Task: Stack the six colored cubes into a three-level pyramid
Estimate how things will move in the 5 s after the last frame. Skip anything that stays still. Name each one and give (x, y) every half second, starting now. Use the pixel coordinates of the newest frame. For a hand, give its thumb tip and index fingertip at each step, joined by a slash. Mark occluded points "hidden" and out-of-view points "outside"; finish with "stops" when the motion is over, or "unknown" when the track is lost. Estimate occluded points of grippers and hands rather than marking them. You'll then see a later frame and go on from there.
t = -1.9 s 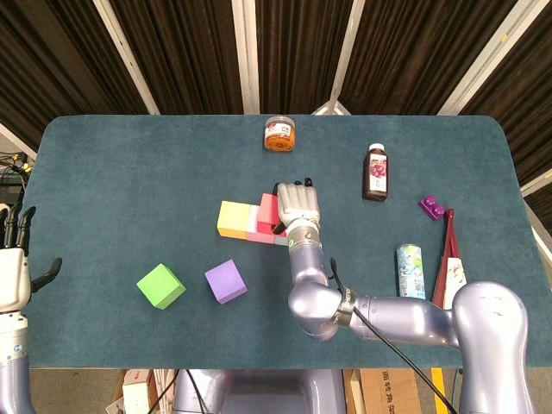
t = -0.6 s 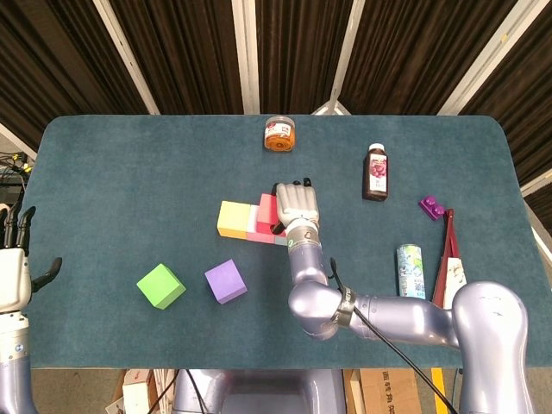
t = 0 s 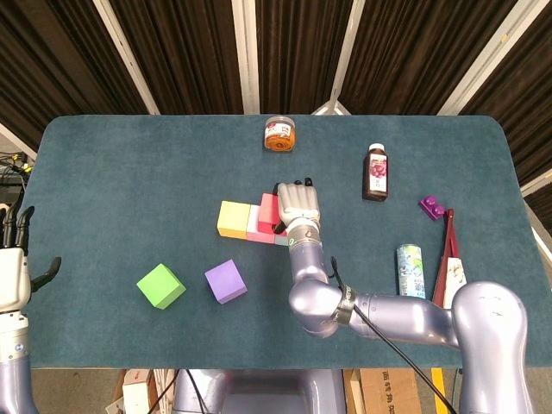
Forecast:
left robot hand: (59, 258)/(32, 207) (60, 258)/(35, 208) (60, 258)/(35, 208) (60, 258)/(35, 208) (59, 257)/(33, 207) (58, 257)/(31, 207) (56, 257)/(28, 206) (56, 257)/(28, 206) (58, 259)/(32, 208) (72, 262)/(56, 207) (97, 256)/(109, 199)
right robot hand: (273, 226)/(275, 191) (274, 227)/(276, 191) (275, 229)/(276, 191) (277, 229)/(277, 191) (272, 230)/(272, 189) (266, 230)/(268, 187) (260, 228)/(262, 185) (257, 229)/(258, 185) (267, 236)/(268, 189) (324, 249)/(329, 196) (417, 267)/(436, 215)

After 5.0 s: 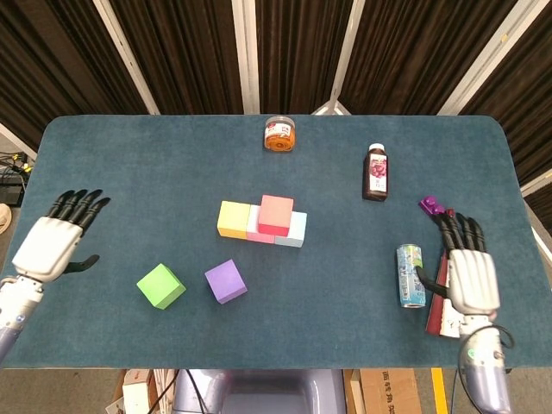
green cube: (161, 286) (161, 286) (161, 286) (161, 286) (161, 286) (163, 287) (164, 287) (164, 271) (171, 232) (210, 206) (232, 203)
left robot hand: (97, 256)/(109, 199) (134, 279)/(167, 229) (133, 292)/(171, 247) (134, 297)/(171, 257) (141, 297)/(174, 263) (148, 298)/(178, 269) (151, 298)/(178, 272) (151, 283)/(174, 254) (160, 247)/(177, 212) (201, 222)/(213, 184) (224, 217)/(236, 180)
right robot hand: (417, 267)/(436, 215) (446, 285)/(467, 236) (450, 283)/(475, 236) (451, 283)/(479, 237) (451, 283)/(480, 237) (452, 283)/(481, 238) (453, 283)/(483, 238) stops

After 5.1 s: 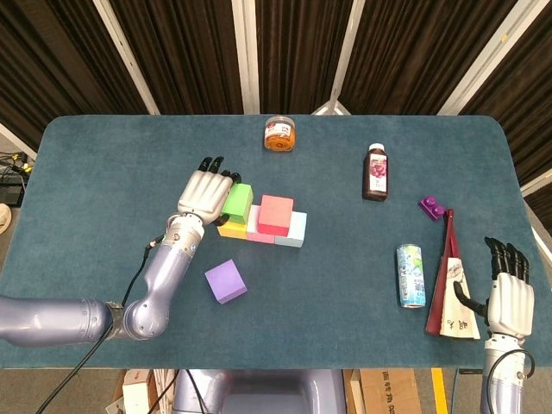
left robot hand: (227, 216)/(239, 180) (229, 220)/(241, 184) (234, 221)/(245, 184) (236, 223)/(248, 186) (236, 224)/(249, 186) (233, 224)/(246, 185) (231, 226)/(245, 181) (225, 230)/(237, 183) (220, 230)/(231, 181) (224, 229)/(234, 187) (226, 227)/(237, 185)

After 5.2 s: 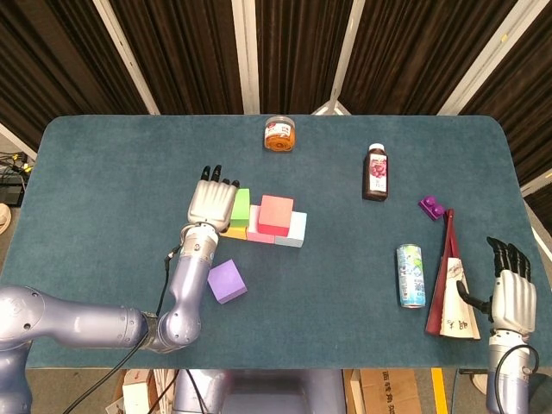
green cube: (235, 207) (241, 209) stops
left robot hand: (227, 225)/(237, 184) (234, 224)/(246, 185) (233, 224)/(246, 186) (235, 225)/(249, 187) (236, 225)/(250, 188) (237, 226)/(252, 188) (237, 226)/(252, 188) (236, 226)/(253, 184) (233, 225)/(254, 177) (204, 230)/(232, 180) (182, 261)/(217, 217)

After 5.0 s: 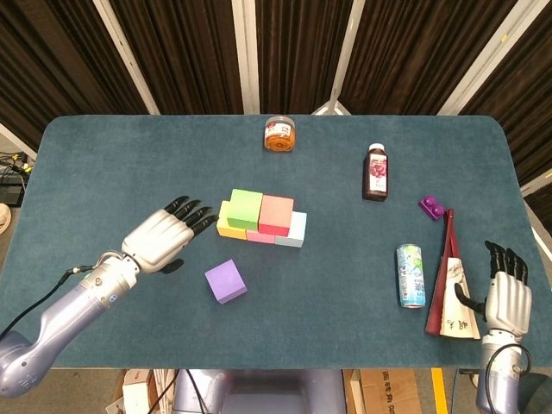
purple cube: (226, 281) (226, 281) (226, 281) (226, 281) (226, 281) (226, 279) (226, 279) (226, 278) (225, 277) (220, 272) (213, 250)
left robot hand: (182, 261)/(217, 217) (186, 282)/(224, 244) (201, 294)/(240, 258) (207, 294)/(245, 262) (209, 292)/(242, 265) (205, 292)/(241, 260) (210, 292)/(245, 258) (212, 289)/(246, 258) (211, 287)/(241, 260) (205, 282)/(235, 254) (197, 261)/(224, 229)

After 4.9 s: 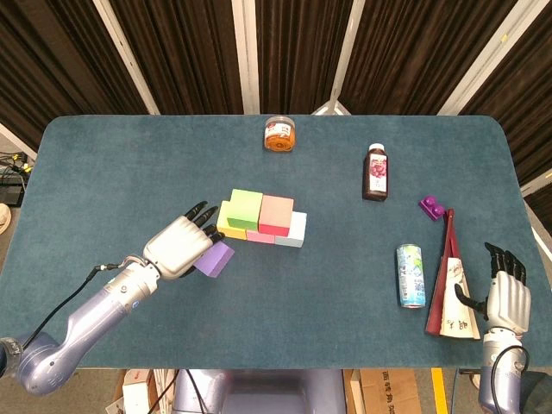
purple cube: (211, 255) (218, 228) (237, 205) (243, 196) (248, 197) (257, 200) (261, 202) stops
left robot hand: (195, 267)/(223, 235) (204, 241)/(228, 205) (222, 221)/(243, 181) (230, 211)/(248, 172) (236, 213)/(254, 173) (246, 215)/(262, 175) (251, 217)/(267, 177) (253, 218)/(269, 177) (254, 219)/(270, 177) (255, 219)/(273, 174) (256, 218)/(276, 167)

